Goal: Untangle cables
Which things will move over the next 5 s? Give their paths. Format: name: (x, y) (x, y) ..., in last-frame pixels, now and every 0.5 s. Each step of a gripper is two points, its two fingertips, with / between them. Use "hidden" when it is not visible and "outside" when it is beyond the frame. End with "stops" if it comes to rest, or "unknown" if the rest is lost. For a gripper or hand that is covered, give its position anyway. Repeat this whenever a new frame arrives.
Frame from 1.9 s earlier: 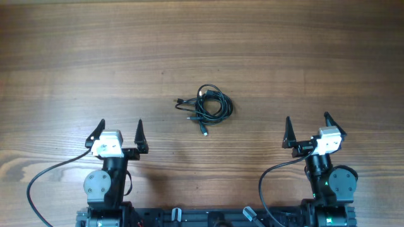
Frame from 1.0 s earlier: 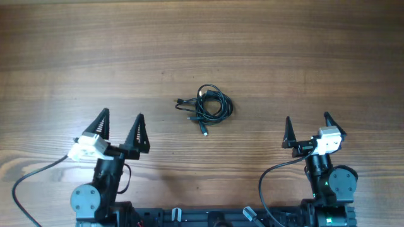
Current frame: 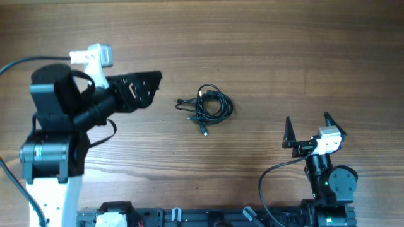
thin black cable: (207, 104) (207, 104) (207, 104) (207, 104) (207, 104) (207, 105) (198, 100) (193, 97) (196, 102) (201, 110) (201, 112)
long black cable: (213, 106) (213, 106) (213, 106) (213, 106) (213, 106) (213, 106) (202, 101) (196, 100) (199, 104) (202, 110) (203, 112)
coiled black cable: (213, 110) (213, 110) (213, 110) (213, 110) (213, 110) (213, 110) (201, 105) (195, 104) (198, 107) (203, 111) (204, 112)
robot's left gripper: (133, 78)/(159, 75) (152, 92)/(182, 87) (168, 101)/(196, 106) (178, 101)/(202, 111) (180, 95)/(199, 104) (185, 98)/(194, 102) (190, 86)/(190, 86) (186, 76)/(187, 76) (197, 78)/(201, 78) (196, 80)/(213, 81) (190, 80)/(219, 81)

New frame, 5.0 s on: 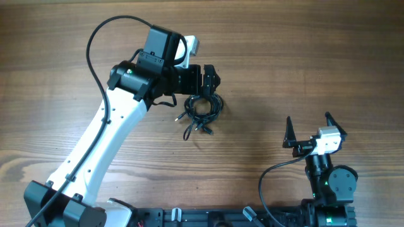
thin black cable: (201, 112) (201, 112) (201, 112) (201, 112) (201, 112) (201, 112) (201, 112) (195, 109) (186, 95) (201, 72) (211, 64)
long black cable: (203, 112) (203, 112) (203, 112) (203, 112) (203, 112) (203, 112) (203, 112) (196, 111) (188, 122) (202, 105) (208, 100)
coiled black cable: (204, 112) (204, 112) (204, 112) (204, 112) (204, 112) (204, 112) (204, 112) (196, 112) (190, 124) (204, 107) (208, 103)
robot's left gripper: (190, 80)/(219, 81) (189, 82)/(219, 82) (189, 82)/(219, 83) (189, 82)/(219, 82) (151, 85)/(180, 71) (128, 88)/(156, 71) (128, 88)/(155, 71) (129, 89)/(158, 74) (132, 92)/(161, 77) (139, 95)/(168, 83) (167, 96)/(194, 83)
robot's right gripper: (289, 118)/(325, 113) (291, 128)/(321, 107) (277, 89)/(300, 80) (265, 90)/(282, 95) (219, 99)/(242, 98) (187, 119)/(207, 119) (187, 121)/(196, 121) (183, 108)/(183, 108) (182, 76)/(182, 76) (210, 13)/(211, 13) (217, 15)/(217, 15)

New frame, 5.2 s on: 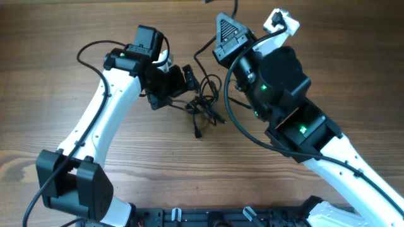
thin black cable: (210, 66) (217, 65) (215, 65) (205, 66) (204, 68) (223, 67) (242, 59) (252, 70) (265, 90) stops
long black cable: (203, 107) (211, 105) (207, 95) (195, 81) (196, 83) (214, 102) (230, 127) (242, 143) stops
coiled black cable: (204, 110) (211, 109) (206, 98) (194, 84) (196, 86) (213, 104) (231, 129) (241, 145) stops
robot's left gripper: (173, 101)/(200, 87) (176, 102)/(202, 85) (187, 97)/(187, 96) (162, 48)/(162, 48) (137, 61)/(141, 58) (148, 89)/(177, 74) (153, 94)/(183, 81) (159, 95)/(190, 84) (193, 119)/(224, 117) (221, 132)/(243, 134) (229, 131)/(240, 132)
robot's right gripper: (223, 17)/(223, 18) (235, 18)/(235, 18) (234, 21)/(234, 21) (249, 32)/(250, 32) (277, 43)/(278, 43) (242, 36)/(242, 36) outside outside outside (297, 1)/(297, 1) (294, 8)/(295, 8)

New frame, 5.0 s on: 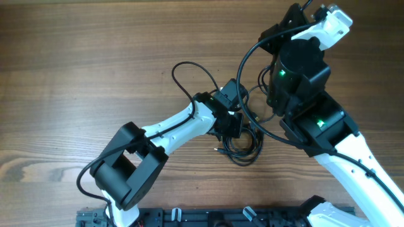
thin black cable: (265, 91) (255, 89) (244, 86) (235, 84) (235, 83) (235, 81) (231, 79) (231, 84) (228, 82) stops
long black cable: (242, 143) (226, 133) (209, 123) (196, 115) (197, 115) (198, 112) (198, 107) (197, 100) stops
coiled black cable: (241, 145) (224, 136) (208, 126) (195, 119) (195, 119) (196, 120) (194, 122) stops
robot's left gripper: (229, 131)/(240, 132) (225, 130)/(225, 130) (173, 91)/(173, 91) (179, 100)/(208, 94) (202, 99)/(227, 102) (206, 94)/(227, 101) (190, 93)/(190, 93) (178, 97)/(205, 96) (176, 102)/(203, 101) stops
robot's right gripper: (294, 8)/(295, 8) (293, 12)/(293, 12) (322, 23)/(322, 23) (296, 18)/(296, 18) (277, 23)/(277, 23) (271, 23)/(272, 23) (305, 8)/(305, 8) (252, 53)/(280, 59) (229, 75)/(261, 84) (221, 80)/(251, 90) (234, 70)/(261, 84)

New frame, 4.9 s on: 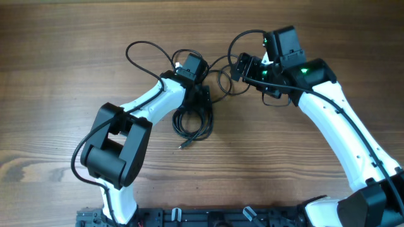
thin black cable: (227, 82) (227, 81) (227, 81) (227, 80) (236, 59) (246, 40) (256, 25) (263, 30) (263, 40) (256, 45) (245, 52)
long black cable: (194, 101) (194, 101) (194, 101) (194, 101) (201, 103) (205, 104) (213, 102) (219, 102) (220, 103) (217, 104) (213, 106)
coiled black cable: (193, 124) (193, 124) (193, 124) (193, 124) (194, 127) (195, 127) (207, 129) (213, 129) stops
robot's left gripper: (177, 103)/(205, 101) (178, 103)/(205, 101) (178, 103)/(205, 101) (178, 103)/(205, 101) (178, 103)/(205, 101) (178, 103)/(205, 101) (178, 102)/(206, 101) (179, 103)/(206, 101) (178, 100)/(206, 97) (194, 77)/(221, 77) (189, 65)/(208, 66)
robot's right gripper: (233, 70)/(260, 83) (232, 67)/(252, 79) (235, 85)/(253, 91) (243, 90)/(244, 90) (253, 65)/(253, 65) (262, 39)/(263, 39) outside outside (267, 6)/(267, 7) (260, 10)/(260, 10) (249, 15)/(249, 15)

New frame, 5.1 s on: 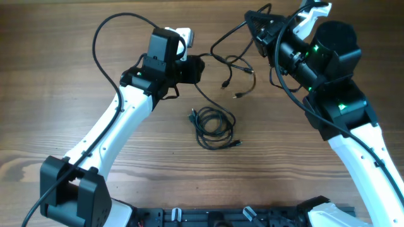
thin black cable: (243, 54) (266, 35) (267, 27) (268, 19) (263, 32) (254, 59) (235, 46) (222, 48) (233, 57) (287, 56) (295, 13)
long black cable: (213, 107) (198, 101) (198, 102) (199, 104) (200, 107) (201, 112) stops
robot's left gripper: (192, 64)/(204, 65) (162, 70)/(162, 70) (169, 72)/(170, 72) (174, 74)/(174, 73) (172, 81)/(176, 79) (176, 80)/(202, 74) (196, 75)/(203, 42) (196, 49)/(196, 47) (180, 55)/(182, 51) (176, 85)/(193, 58) (174, 88)/(191, 61)
robot's right gripper: (248, 16)/(248, 16) (289, 18)/(290, 19) (267, 0)/(267, 1) outside outside (257, 25)/(257, 25) (242, 23)/(242, 23) (235, 24)/(235, 24) (263, 64)/(263, 64) (278, 51)/(279, 51) outside/(362, 2)

